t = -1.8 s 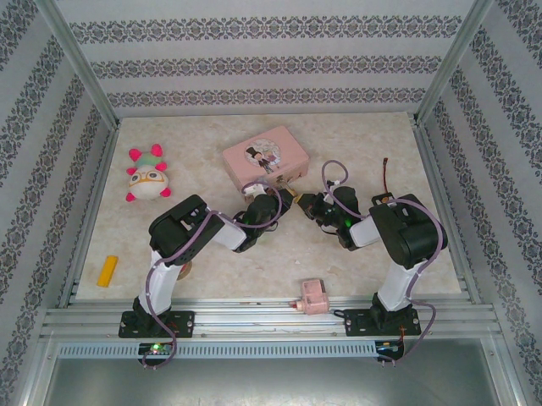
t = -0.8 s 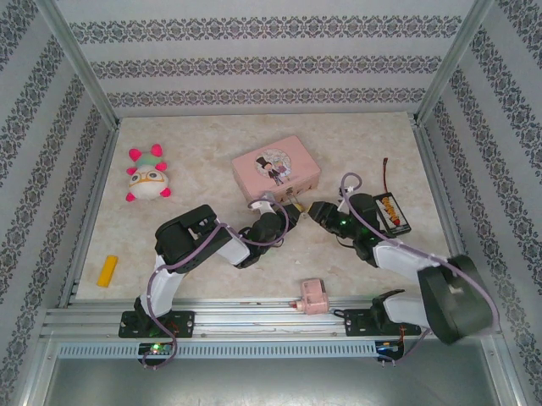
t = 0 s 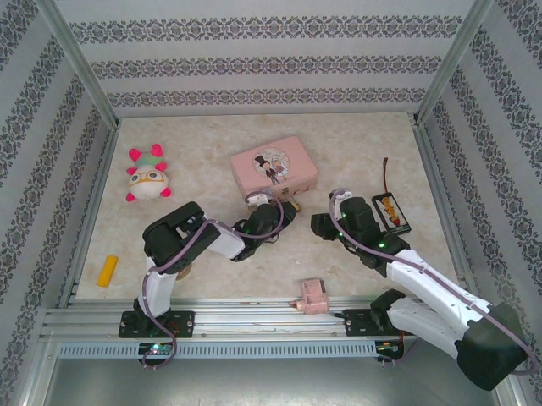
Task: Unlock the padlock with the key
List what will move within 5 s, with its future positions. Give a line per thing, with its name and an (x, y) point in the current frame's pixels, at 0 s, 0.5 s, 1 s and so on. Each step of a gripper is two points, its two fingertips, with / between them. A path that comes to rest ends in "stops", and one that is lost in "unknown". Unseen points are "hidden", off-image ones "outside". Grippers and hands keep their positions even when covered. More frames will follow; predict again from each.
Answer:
brass padlock: (293, 201) (291, 200) (290, 200) (288, 200) (285, 201) (283, 201) (281, 200) (284, 202) (285, 202) (291, 201) (291, 201)
small metal key: (301, 212) (298, 211) (296, 211) (293, 212) (289, 213) (285, 213) (286, 210) (290, 212) (291, 212) stops
robot's left gripper: (292, 207)/(293, 206) (290, 205)/(291, 205) (290, 205)/(291, 204) (288, 204)/(289, 203) (286, 205)/(287, 204) (285, 206)/(286, 205) (282, 208)/(283, 207) (284, 207)/(285, 207) (284, 207)/(285, 207) (280, 212)/(284, 207) (264, 209)/(281, 193)
robot's right gripper: (314, 218)/(325, 217) (311, 219)/(324, 215) (306, 220)/(317, 215) (297, 224)/(307, 218) (289, 221)/(299, 214) (288, 217)/(294, 212) (288, 215)/(288, 215) (291, 216)/(291, 216) (290, 217)/(290, 217) (293, 213)/(293, 213) (294, 212)/(294, 212)

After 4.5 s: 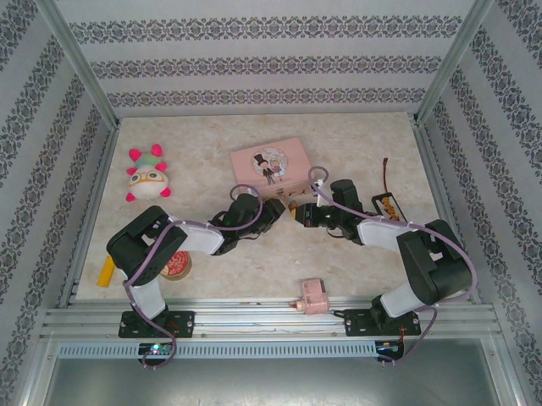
robot's left gripper: (279, 213)/(284, 207) (264, 208)/(280, 193) (231, 201)/(254, 188) (203, 206)/(229, 197) (204, 204)/(233, 196) (216, 193)/(244, 186) (230, 186)/(258, 179) (228, 187)/(255, 180) (226, 186)/(253, 179) (236, 180)/(265, 176) (240, 190)/(268, 185)
robot's right gripper: (293, 213)/(293, 213) (294, 212)/(294, 212) (293, 213)/(293, 213) (298, 211)/(302, 212) (301, 206)/(308, 207) (299, 203)/(309, 204) (294, 201)/(305, 202) (293, 201)/(303, 202) (296, 201)/(299, 202) (296, 203)/(298, 204) (299, 208)/(300, 208)

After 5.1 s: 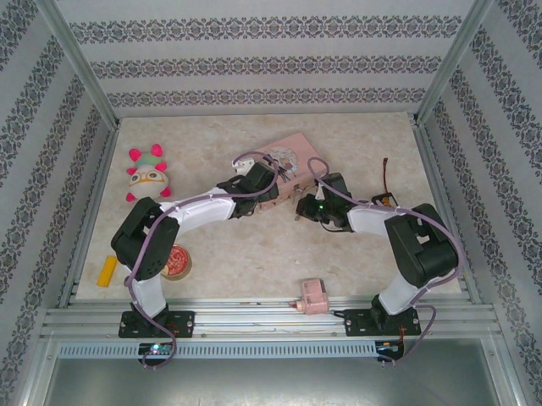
brass padlock: (298, 199) (301, 206) (302, 206) (302, 206) (302, 204) (303, 200) (305, 196) (306, 194) (305, 193) (306, 190) (310, 185)
small metal key: (297, 217) (298, 224) (298, 224) (297, 223) (298, 222) (298, 217) (299, 213) (300, 210) (299, 209) (301, 206) (303, 197)
robot's left gripper: (239, 191)/(267, 186) (237, 196)/(265, 189) (243, 196)/(273, 192) (242, 199)/(271, 194) (241, 200)/(270, 194) (240, 200)/(269, 195) (240, 200)/(269, 195) (239, 200)/(268, 194) (237, 201)/(266, 196) (234, 203)/(264, 198) (232, 204)/(261, 199)
robot's right gripper: (299, 208)/(300, 209) (300, 215)/(301, 216) (301, 215)/(302, 216) (300, 215)/(301, 215) (301, 212)/(302, 213) (301, 208)/(302, 209) (303, 205)/(304, 206) (302, 201)/(303, 202) (302, 201)/(303, 201) (305, 195)/(305, 196) (307, 186)/(308, 187)

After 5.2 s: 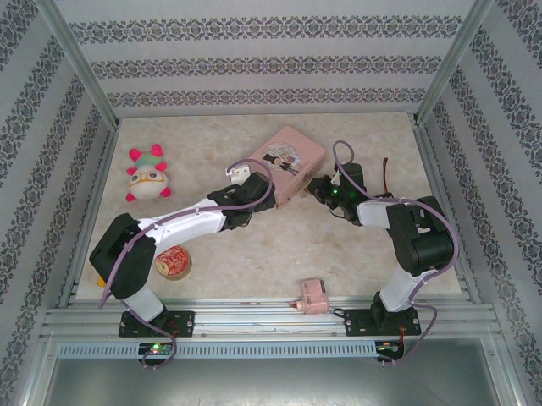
pink tin box: (284, 167) (297, 172) (300, 176) (299, 177) (298, 177) (297, 178) (297, 178) (297, 178) (296, 177) (290, 174) (281, 169)
brass padlock: (311, 184) (324, 183) (331, 187) (332, 190) (328, 193) (323, 196) (323, 196) (323, 197) (324, 193) (325, 191) (330, 202)
small metal key: (304, 194) (318, 192) hidden hidden hidden (320, 207) (319, 208) (319, 209) (320, 204) (321, 202) (324, 216)
robot's left gripper: (235, 199)/(264, 193) (255, 184)/(285, 182) (280, 187)/(310, 196) (281, 193)/(308, 205) (269, 198)/(297, 208) (265, 202)/(294, 211) (275, 190)/(305, 197) (272, 194)/(301, 200) (271, 194)/(300, 201) (258, 198)/(287, 204) (231, 195)/(260, 199)
robot's right gripper: (309, 185)/(310, 186) (321, 182)/(322, 183) (324, 189)/(325, 190) (325, 191)/(326, 192) (323, 196)/(324, 197) (322, 199)/(323, 200) (322, 199)/(323, 200) (322, 202)/(323, 202) (322, 195)/(323, 196) (324, 194)/(324, 195) (327, 205)/(328, 206)

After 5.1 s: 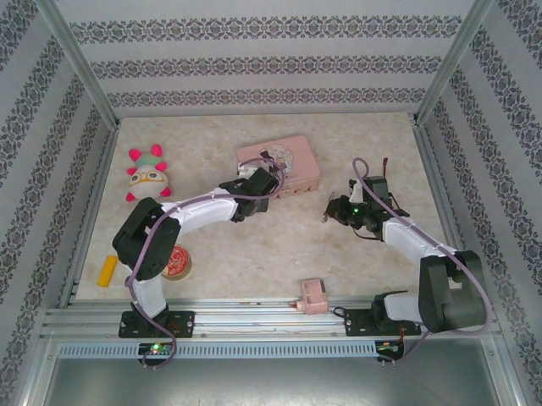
brass padlock: (331, 205) (324, 210) (316, 215) (315, 220) stops
small metal key: (325, 219) (319, 223) (313, 228) (314, 232) stops
robot's left gripper: (228, 194)/(257, 197) (224, 184)/(252, 186) (217, 183)/(247, 184) (196, 190)/(228, 187) (172, 195)/(205, 187) (135, 205)/(170, 196) (126, 197)/(159, 189) (147, 191)/(176, 188) (158, 189)/(186, 189) (171, 189)/(197, 194) (159, 188)/(188, 188)
robot's right gripper: (326, 209)/(327, 210) (315, 223)/(316, 223) (310, 219)/(311, 220) (315, 224)/(321, 226) (324, 214)/(336, 217) (342, 190)/(371, 193) (358, 179)/(390, 182) (361, 182)/(393, 184) (363, 184)/(396, 186) (365, 188)/(398, 191) (370, 190)/(402, 195)

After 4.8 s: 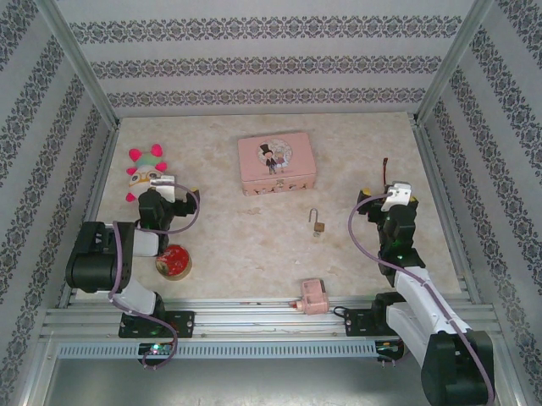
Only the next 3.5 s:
robot's right gripper: (369, 190)/(401, 195) (369, 190)/(400, 196) (357, 188)/(386, 190) (357, 185)/(387, 186) (355, 190)/(384, 191) (359, 190)/(388, 192) (351, 182)/(378, 181) (345, 186)/(371, 183)

